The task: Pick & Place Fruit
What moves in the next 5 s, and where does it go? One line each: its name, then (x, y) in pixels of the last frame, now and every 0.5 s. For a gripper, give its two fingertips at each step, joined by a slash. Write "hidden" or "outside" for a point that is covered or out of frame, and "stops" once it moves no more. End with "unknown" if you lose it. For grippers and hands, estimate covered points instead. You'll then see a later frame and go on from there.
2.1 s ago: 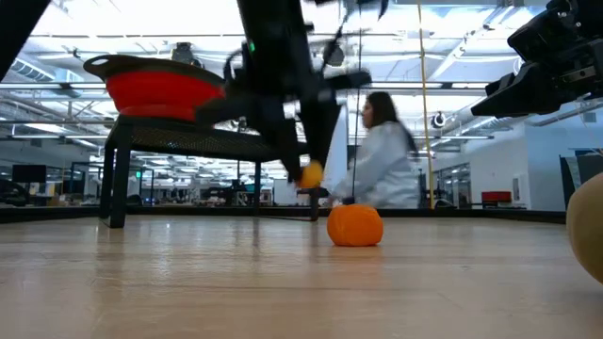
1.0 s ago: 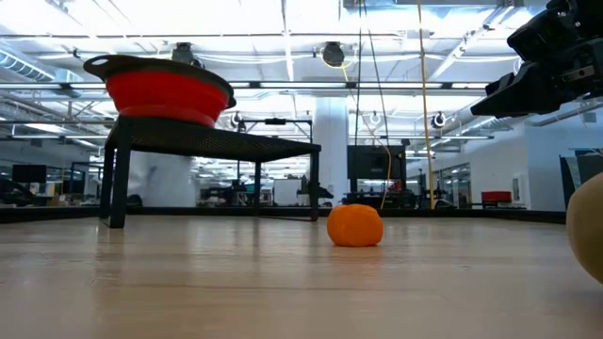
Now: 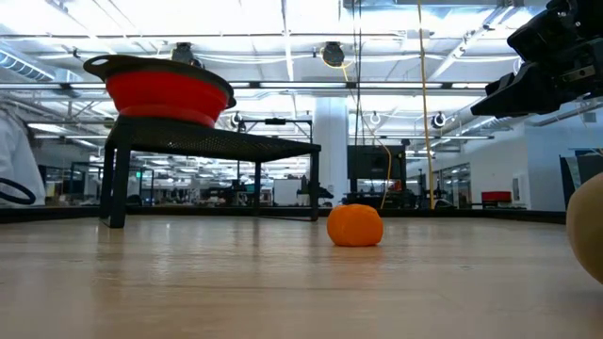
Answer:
yellow toy fruit: hidden hidden hidden hidden hidden hidden (231, 26) (199, 41) (173, 54) hidden hidden
robot's left gripper: outside outside outside outside (378, 11)/outside (292, 22)/(308, 9) (209, 37)/(224, 32) (191, 35)/(204, 32) (162, 62)/(176, 61) (132, 81)/(148, 79) (131, 92)/(146, 90)

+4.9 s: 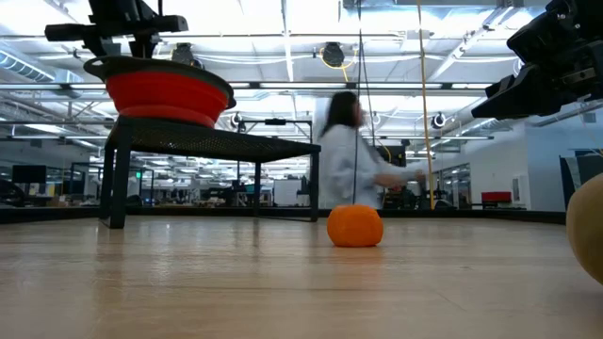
robot's left gripper: (130, 92)/(146, 90) (131, 92)/(146, 91) (131, 92)/(146, 91) (125, 87)/(156, 83) (210, 9)/outside outside outside outside (394, 15)/(394, 14) (373, 107)/(373, 107) (359, 145)/(360, 145)

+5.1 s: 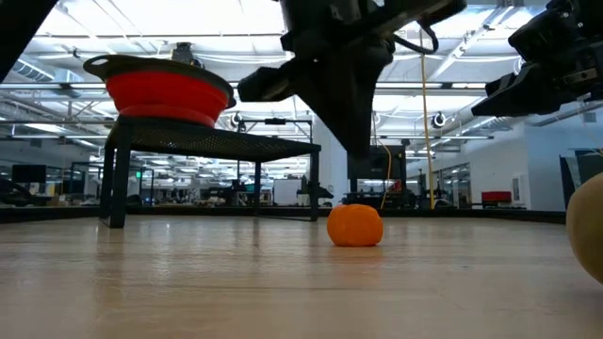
orange toy fruit: (355, 225) (355, 225) (355, 225) (357, 225) (357, 201) (352, 89) hidden hidden hidden hidden hidden
robot's left gripper: (359, 157)/(360, 156) (354, 168)/(395, 156) (331, 213)/(409, 203) (325, 238)/(399, 237) (343, 231)/(378, 231) (353, 102)/(381, 90) outside outside outside outside outside
robot's right gripper: (474, 114)/(474, 114) (474, 114)/(474, 114) (474, 114)/(474, 114) (474, 114)/(474, 114) (474, 114)/(474, 114) (474, 114)/(474, 114) (474, 113)/(474, 113) (468, 100)/(468, 100) (468, 100)/(468, 100) (470, 106)/(470, 106) (470, 106)/(470, 106)

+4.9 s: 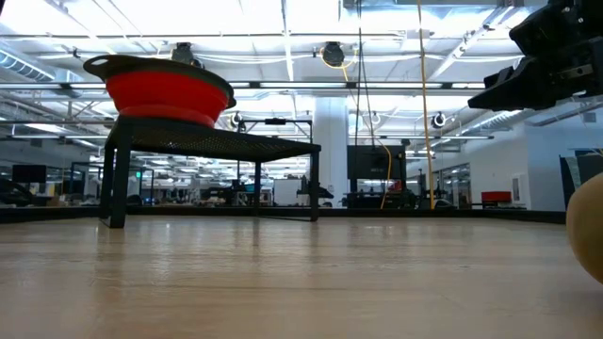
orange toy fruit: hidden hidden hidden hidden (225, 27) (210, 43) (204, 60) hidden hidden hidden hidden
robot's left gripper: outside outside outside (239, 49)/(259, 44) (222, 33)/(237, 29) (209, 48)/(223, 46) (192, 83)/(206, 84) (191, 87)/(206, 88) (197, 96)/(211, 99) (188, 100)/(204, 105) (192, 91)/(216, 94)

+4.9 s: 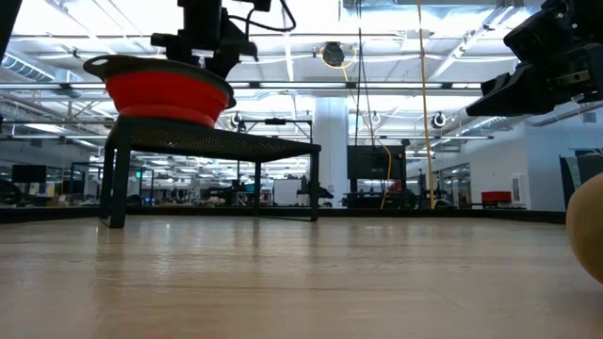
robot's left gripper: (187, 97)/(210, 102) (217, 49)/(244, 42) outside (270, 23)/outside (244, 19)/outside (211, 8)/outside outside outside stops
robot's right gripper: (469, 114)/(469, 114) (483, 102)/(483, 102) (563, 65)/(563, 65) outside outside outside outside outside outside outside outside

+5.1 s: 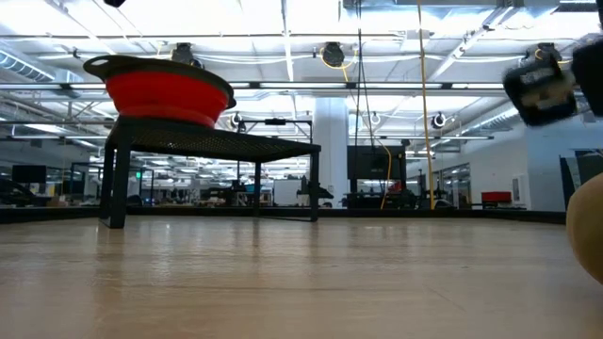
yellow-orange toy fruit: hidden hidden hidden hidden hidden hidden (379, 2) (374, 2) (369, 3) stops
robot's left gripper: outside outside outside outside outside outside (359, 16)/outside (359, 20)/outside (360, 25)/outside (371, 15)/(382, 4) (372, 14)/(382, 4)
robot's right gripper: outside outside outside outside (389, 7)/outside (386, 12)/(387, 3) (377, 27)/(378, 16) (367, 17)/(368, 6) (360, 18)/(362, 6) stops

